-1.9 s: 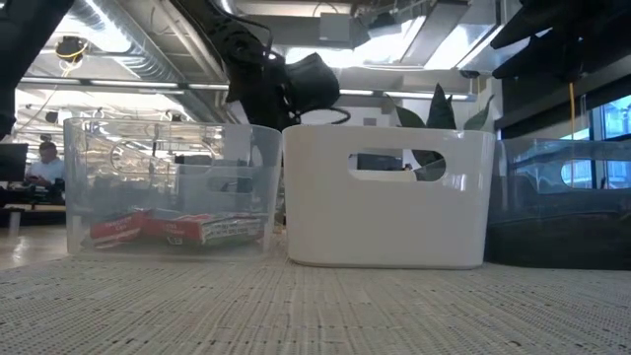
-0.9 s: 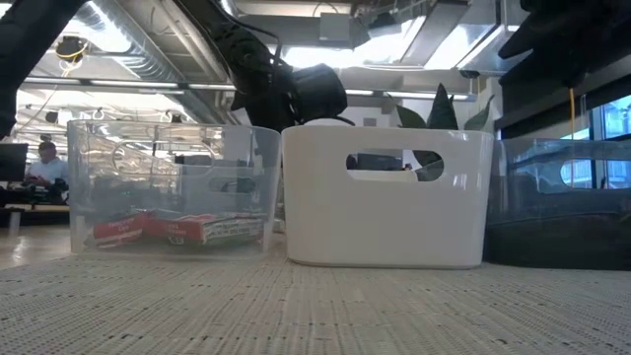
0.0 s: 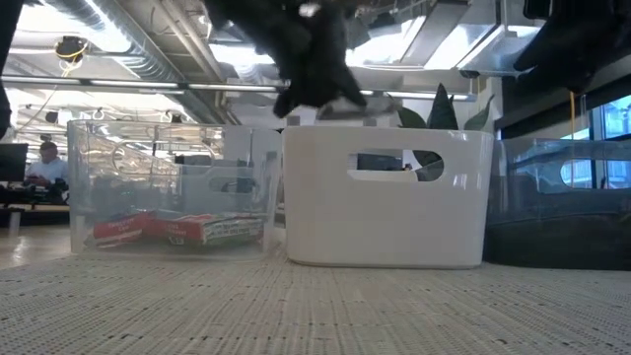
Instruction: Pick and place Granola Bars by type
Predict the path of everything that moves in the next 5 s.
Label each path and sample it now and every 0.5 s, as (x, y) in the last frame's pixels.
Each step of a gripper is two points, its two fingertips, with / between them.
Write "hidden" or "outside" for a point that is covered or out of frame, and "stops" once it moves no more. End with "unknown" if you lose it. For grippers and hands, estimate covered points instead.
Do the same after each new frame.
green granola bar: (357, 108) (369, 99) (382, 127) (396, 155) (405, 172) (406, 172) hidden hidden hidden hidden hidden
white plastic bin: (386, 196) (386, 196) (392, 197) (397, 197) (400, 197) (400, 197) (397, 197) (392, 197) stops
robot's left gripper: (354, 117)/(363, 107) (369, 102)/(382, 87) (369, 174)/(386, 165) (389, 160)/(410, 147) (372, 16)/outside outside outside (292, 2)/outside (290, 1)/outside (259, 61)/(255, 34) (138, 134)/(132, 112)
robot's right gripper: (516, 62)/(514, 88) (551, 59)/(538, 91) (559, 57)/(544, 91) (559, 57)/(544, 91) (560, 59)/(544, 92) outside/(480, 38) (456, 97)/(442, 132) (422, 130)/(415, 162) (411, 76)/(402, 114) (541, 32)/(519, 86) outside

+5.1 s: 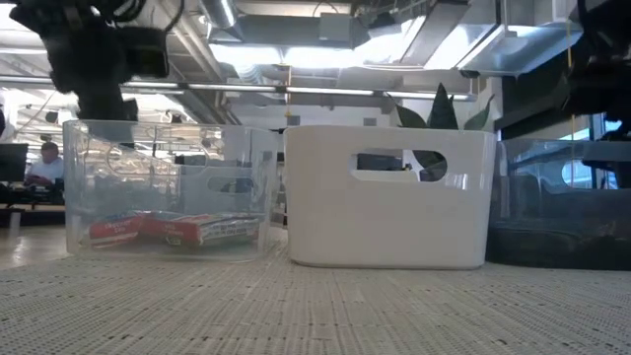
robot's left gripper: (133, 146)/(127, 126) (157, 190)/(154, 176) (145, 184)/(144, 170) outside (181, 2)/outside (169, 32)/(147, 6) (161, 34)/(139, 10) (154, 34)/(131, 10) (171, 40)/(156, 18) (182, 75)/(175, 57) (178, 104)/(173, 88)
robot's right gripper: outside outside/(595, 213) outside/(615, 211) outside outside/(559, 8) outside/(553, 13) outside/(534, 33) (561, 16)/(522, 53) (549, 28)/(516, 64) (523, 61)/(504, 91) (518, 85)/(504, 111)

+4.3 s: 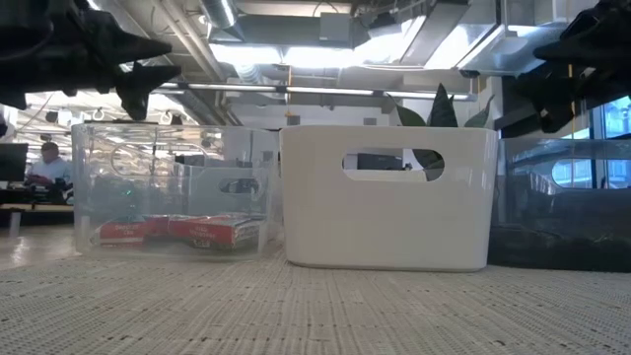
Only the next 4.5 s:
robot's left gripper: (181, 69)/(172, 51) (179, 94)/(173, 77) (176, 110)/(170, 94) stops
robot's right gripper: (534, 49)/(509, 82) (520, 71)/(504, 99) (507, 95)/(498, 113) stops

